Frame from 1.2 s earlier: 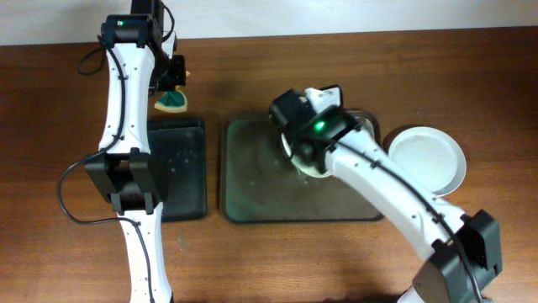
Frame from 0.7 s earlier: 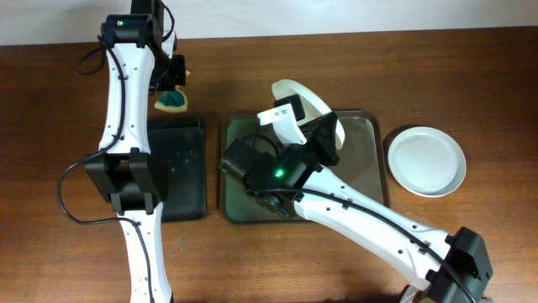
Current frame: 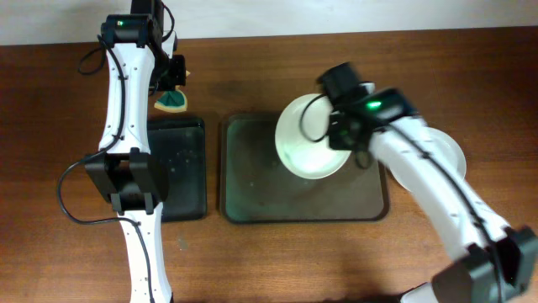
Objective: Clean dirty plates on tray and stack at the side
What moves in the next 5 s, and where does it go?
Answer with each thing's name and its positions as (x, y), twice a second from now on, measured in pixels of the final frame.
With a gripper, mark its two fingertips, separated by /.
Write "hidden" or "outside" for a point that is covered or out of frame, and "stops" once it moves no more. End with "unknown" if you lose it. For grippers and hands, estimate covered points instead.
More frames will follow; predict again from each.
white plate: (314, 136) (366, 147) (418, 158) (425, 159) stops
green and yellow sponge: (172, 93) (172, 93) (172, 93) (171, 110) (165, 119) (160, 126) (182, 161) (194, 160) stops
small black tray: (167, 169) (167, 169) (167, 169) (167, 169) (167, 169) (167, 169) (170, 169) (181, 168) stops
robot's left gripper: (173, 88)/(173, 88) (173, 88)/(173, 88) (173, 88)/(173, 88) (172, 107)/(172, 107) (167, 111)/(167, 111) (157, 120)/(157, 120) (178, 164)/(182, 163) (156, 147)/(194, 141) (117, 111)/(161, 102) stops
robot's right gripper: (353, 136)/(353, 136) (481, 155)/(481, 155) (456, 176)/(469, 188) (435, 135)/(466, 155) (428, 136)/(461, 156) (427, 135)/(462, 155) (427, 136)/(462, 156) (425, 139)/(462, 160) (446, 126)/(492, 148) (470, 168)/(531, 190) (454, 145)/(513, 156)

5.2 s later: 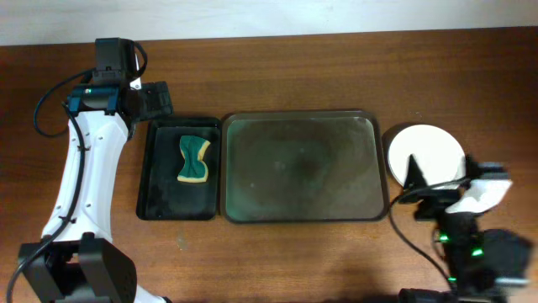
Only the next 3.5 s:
robot's left gripper: (116, 112)/(160, 102) (116, 112)/(160, 102) (116, 112)/(160, 102) (116, 112)/(160, 102) (115, 100)/(167, 101) (126, 179)/(176, 180) (133, 191)/(181, 194) (133, 191)/(181, 194)
robot's right gripper: (411, 155)/(463, 155) (381, 179)/(424, 177) (377, 183)/(419, 181) stops

